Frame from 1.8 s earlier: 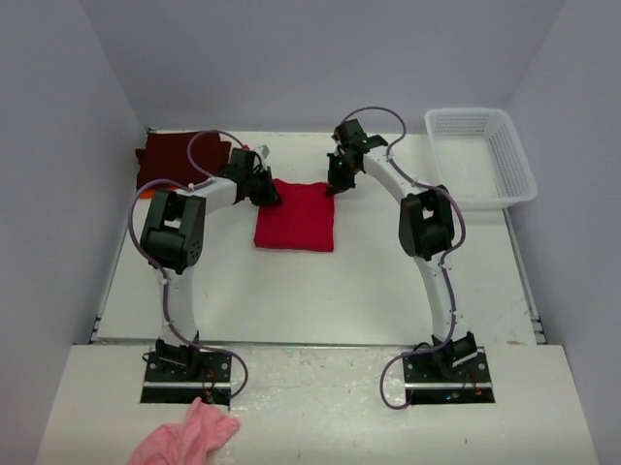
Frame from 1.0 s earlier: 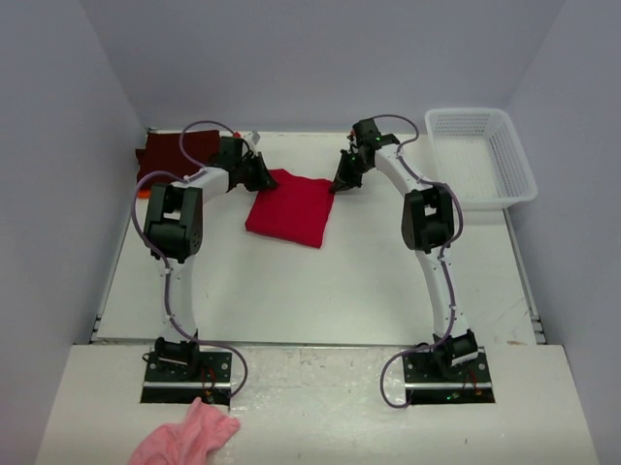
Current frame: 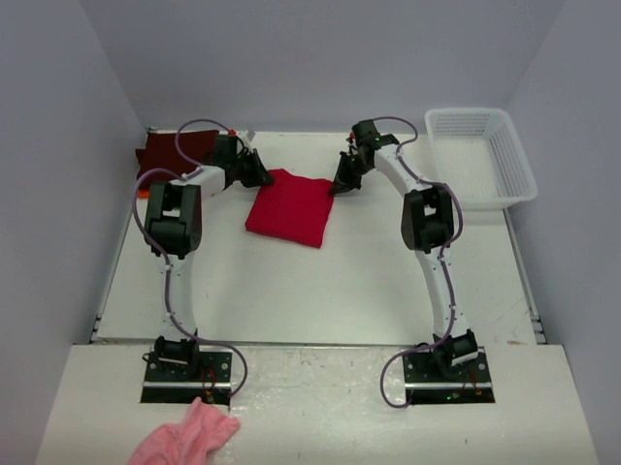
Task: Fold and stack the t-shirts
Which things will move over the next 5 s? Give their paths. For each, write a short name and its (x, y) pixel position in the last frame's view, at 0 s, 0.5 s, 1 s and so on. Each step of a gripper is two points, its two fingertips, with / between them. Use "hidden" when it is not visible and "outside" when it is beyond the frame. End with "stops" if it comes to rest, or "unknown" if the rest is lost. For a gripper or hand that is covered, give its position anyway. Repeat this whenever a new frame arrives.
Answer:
red t-shirt: (291, 207) (291, 207) (291, 207) (290, 210) (291, 218) (300, 234) (311, 249) stops
robot's left gripper: (274, 181)/(274, 181) (273, 178)/(273, 178) (271, 180)/(272, 180) (272, 185)/(272, 185) (274, 193)/(274, 193) (276, 215)/(276, 215) (285, 233)/(285, 233) (276, 223)/(287, 222) (251, 201)/(280, 196) (249, 260)/(272, 254) (262, 276)/(281, 269)
robot's right gripper: (330, 195)/(330, 195) (332, 186)/(333, 186) (309, 203)/(309, 203) (305, 228)/(305, 228) (306, 241)/(306, 241) (321, 255)/(321, 255) (334, 269)/(334, 269) (331, 250)/(331, 250) (329, 212)/(359, 210) (362, 252)/(362, 252) (369, 246)/(369, 246)

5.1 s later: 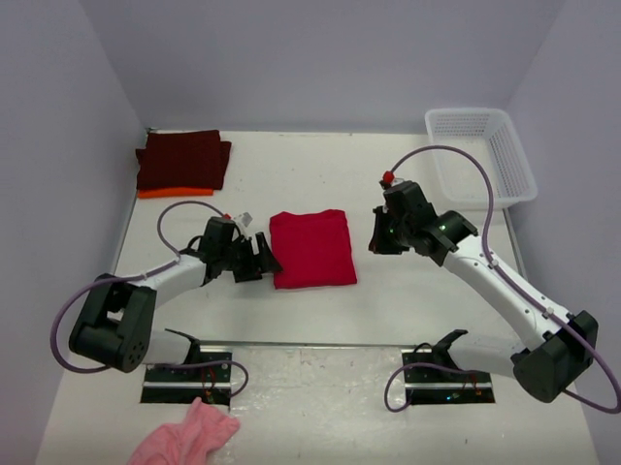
red t-shirt: (312, 250) (312, 250) (316, 249) (320, 248) (323, 248) (319, 248) (318, 248) (318, 248) (319, 248) (326, 252) (325, 252)
robot's left gripper: (263, 275)/(282, 269) (273, 259)/(290, 252) (282, 253)/(295, 247) (290, 252)/(292, 251) (295, 252)/(295, 252) (290, 251)/(290, 251) (285, 251)/(293, 247) (263, 249)/(282, 242) (287, 242)/(301, 237) (296, 246)/(296, 246) (296, 244)/(296, 244)
robot's right gripper: (370, 246)/(370, 246) (377, 242)/(377, 242) (378, 243)/(378, 243) (378, 247)/(378, 247) (378, 250)/(378, 250) (368, 255)/(368, 255) (356, 245)/(356, 245) (354, 246)/(354, 246) (352, 238)/(352, 238) (352, 239)/(352, 239) (353, 253)/(353, 253)

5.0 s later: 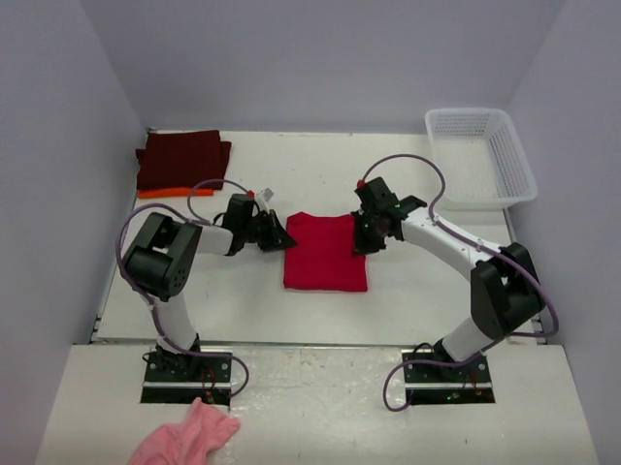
red t-shirt: (325, 252) (297, 239) (279, 218) (274, 215) (263, 195) (244, 163) (217, 137) (205, 143) (204, 143) (194, 139) (183, 145)
robot's left gripper: (295, 244)/(295, 244) (274, 218)/(274, 218) (264, 194)/(264, 194) (259, 195)/(259, 195) (249, 172)/(249, 172) (238, 140)/(238, 140) (207, 114)/(207, 114) (182, 127)/(182, 127) (183, 130)/(183, 130) (176, 117)/(176, 117) (159, 120)/(159, 120)
robot's right gripper: (353, 254)/(353, 254) (356, 248)/(356, 248) (360, 250)/(360, 250) (360, 250)/(360, 250) (360, 251)/(360, 251) (357, 257)/(357, 257) (353, 261)/(353, 261) (351, 271)/(351, 271) stops

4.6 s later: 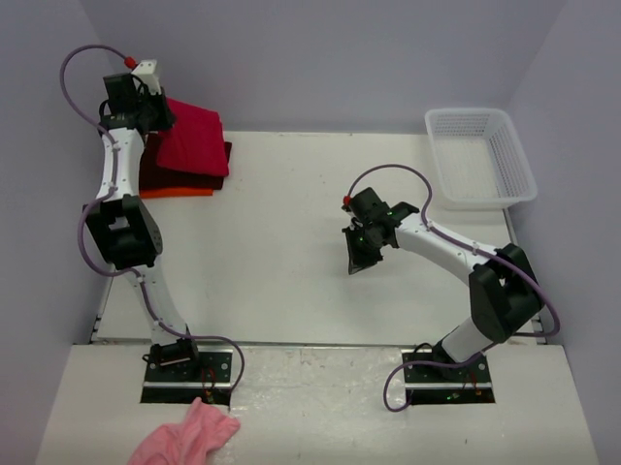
red t-shirt: (192, 139) (182, 146) (171, 153) (169, 155) (169, 155) (169, 155) (169, 155) (169, 155) (168, 156) (169, 159) (174, 165)
robot's left gripper: (175, 118)/(175, 118) (154, 119)/(154, 119) (142, 146)/(169, 140) (150, 120)/(182, 116) (187, 132)/(213, 133) (199, 156)/(221, 160) (200, 165)/(221, 171) (191, 164)/(209, 168) (199, 168)/(199, 168) (202, 182)/(202, 182) (206, 182)/(206, 182)

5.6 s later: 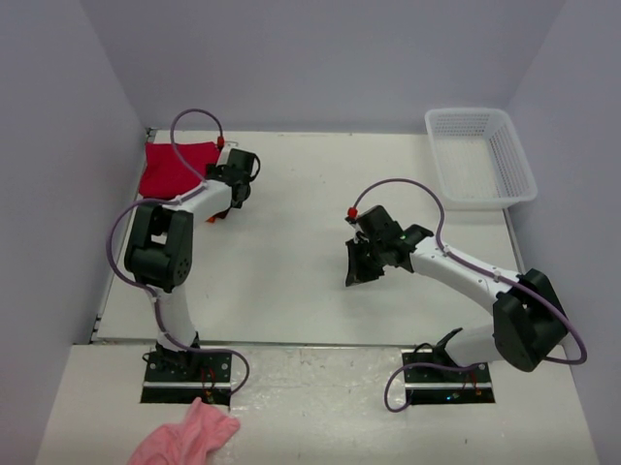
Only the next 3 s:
red t-shirt: (180, 171) (180, 171) (179, 171) (174, 168) (165, 162) stops
dark maroon t-shirt: (191, 180) (191, 180) (191, 180) (191, 176) (182, 169) (174, 169) (174, 169)
orange t-shirt: (185, 188) (185, 188) (185, 187) (184, 184) (176, 177) (168, 177) (169, 178)
robot's left gripper: (206, 195)/(221, 195) (212, 189)/(212, 189) (231, 211)/(231, 211) (222, 201)/(222, 201) (212, 193)/(226, 189) (209, 190)/(240, 184) (236, 196)/(269, 194)

